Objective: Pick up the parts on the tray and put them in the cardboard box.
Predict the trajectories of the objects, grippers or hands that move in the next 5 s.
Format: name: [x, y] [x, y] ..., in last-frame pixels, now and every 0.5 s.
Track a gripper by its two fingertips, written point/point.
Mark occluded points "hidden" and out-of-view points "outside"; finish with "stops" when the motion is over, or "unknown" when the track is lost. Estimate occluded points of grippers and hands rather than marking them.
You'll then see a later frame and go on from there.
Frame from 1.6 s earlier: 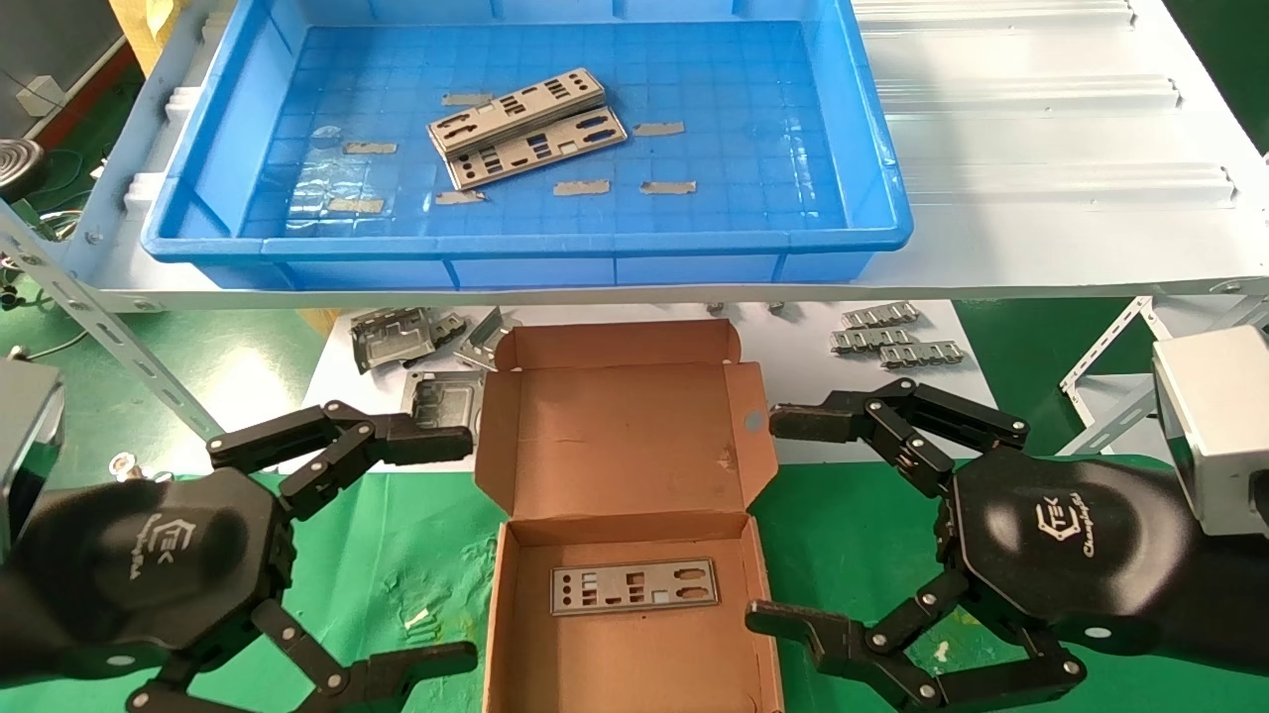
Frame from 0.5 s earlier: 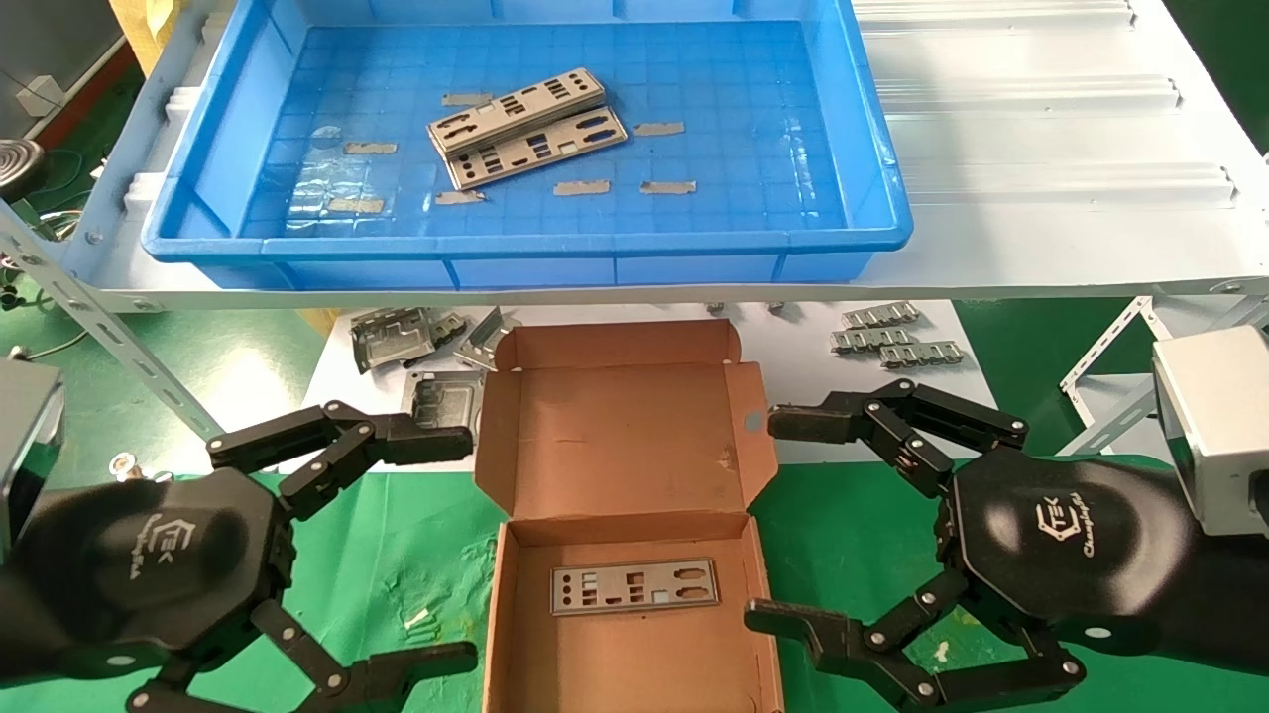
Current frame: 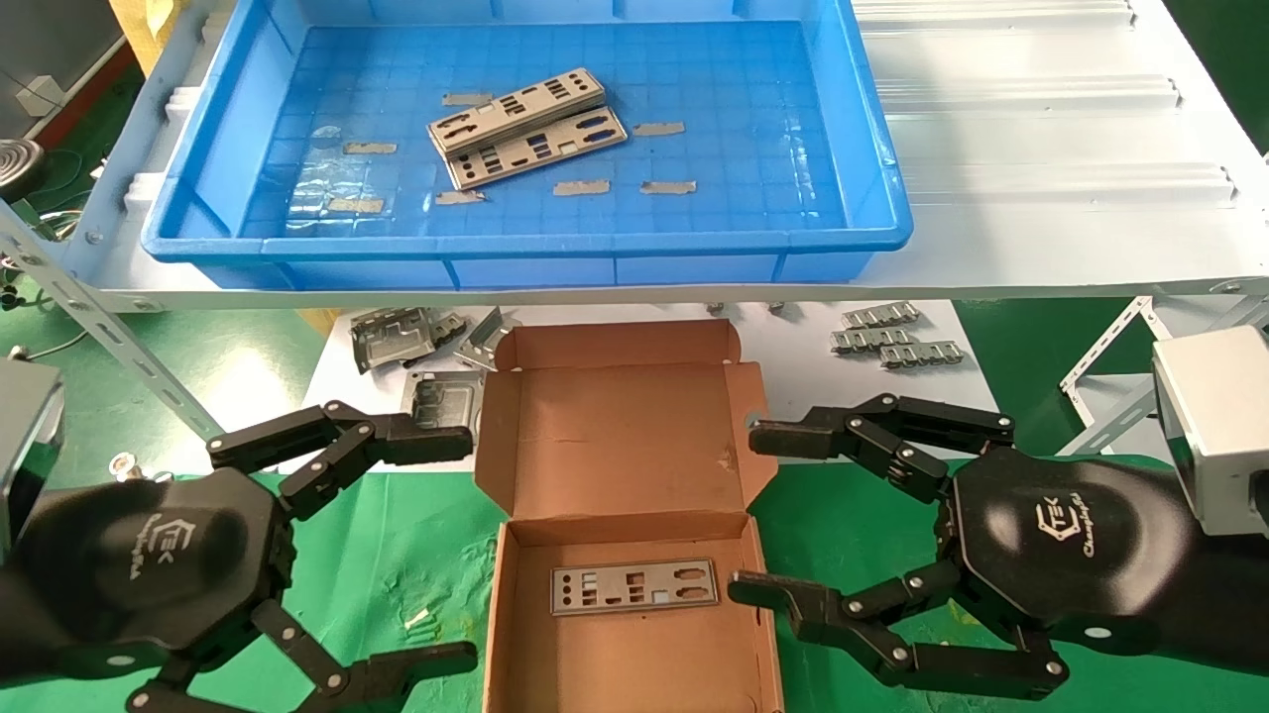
metal I/O shield plate: [515, 111] [515, 111] [515, 111] [515, 111] [515, 111] [515, 111] [515, 111] [514, 109] [512, 101] [512, 88] [516, 72]
robot's left gripper: [448, 626]/[449, 452] [449, 624]/[448, 450] [502, 393]/[472, 271] [589, 134]/[538, 50] [582, 78]/[522, 23] [548, 78]/[482, 33] [550, 96]/[486, 55] [551, 95]/[496, 63] [546, 83]/[514, 64] [546, 55]/[521, 40] [545, 36]/[520, 20]
robot's right gripper: [742, 595]/[754, 435] [726, 547]/[733, 469] [723, 516]/[725, 495] stops

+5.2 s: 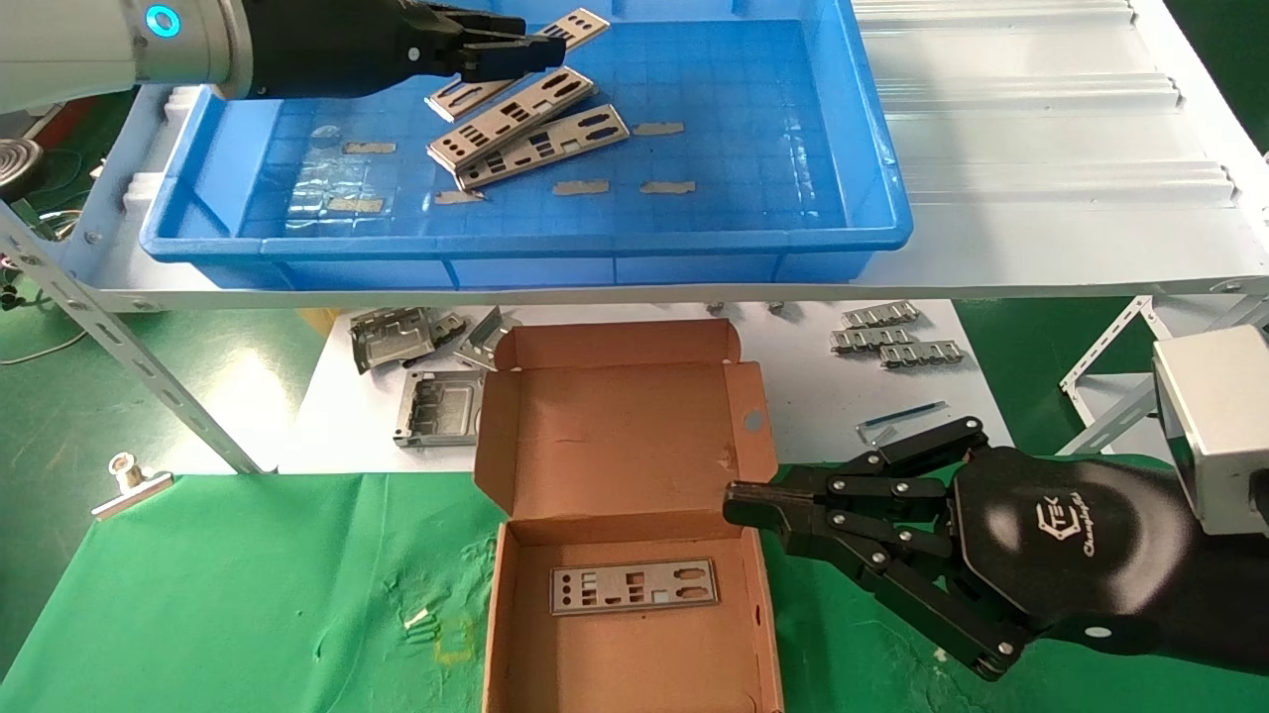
metal I/O shield plate: [517, 63] [551, 119] [551, 313] [572, 469] [623, 549] [641, 572] [640, 581] stops
robot's left gripper: [550, 30]/[525, 14] [571, 90]/[554, 65] [557, 259]/[550, 222] [592, 464]/[589, 426] [650, 543]/[645, 509] [668, 579]/[662, 547] [667, 590]/[659, 555] [669, 586]/[655, 528] [645, 569]/[625, 481] [631, 564]/[610, 467] [592, 553]/[574, 446]
robot's right gripper: [723, 510]/[724, 501] [723, 513]/[724, 498] [724, 538]/[730, 476] [737, 584]/[748, 442] [753, 615]/[765, 424] stops

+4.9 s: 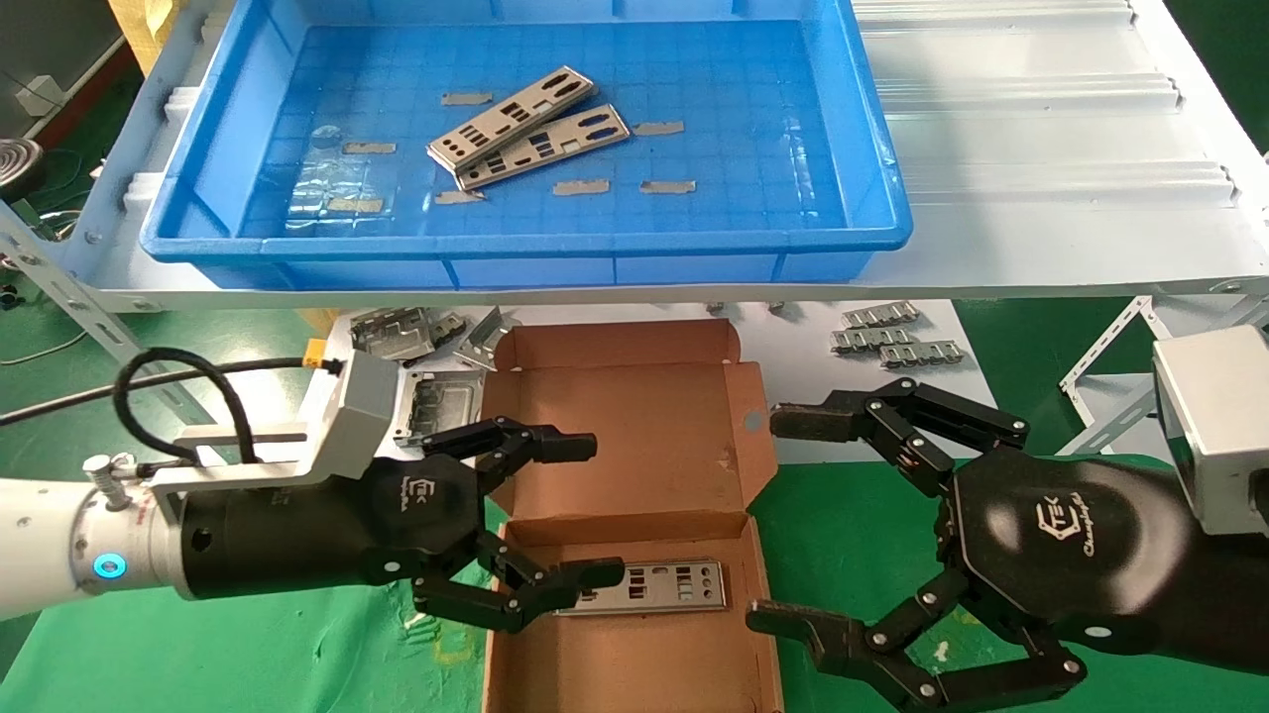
robot's left gripper: [601, 554]/[582, 450] [553, 554]/[538, 435] [498, 578]/[489, 435] [447, 627]/[448, 452] stops

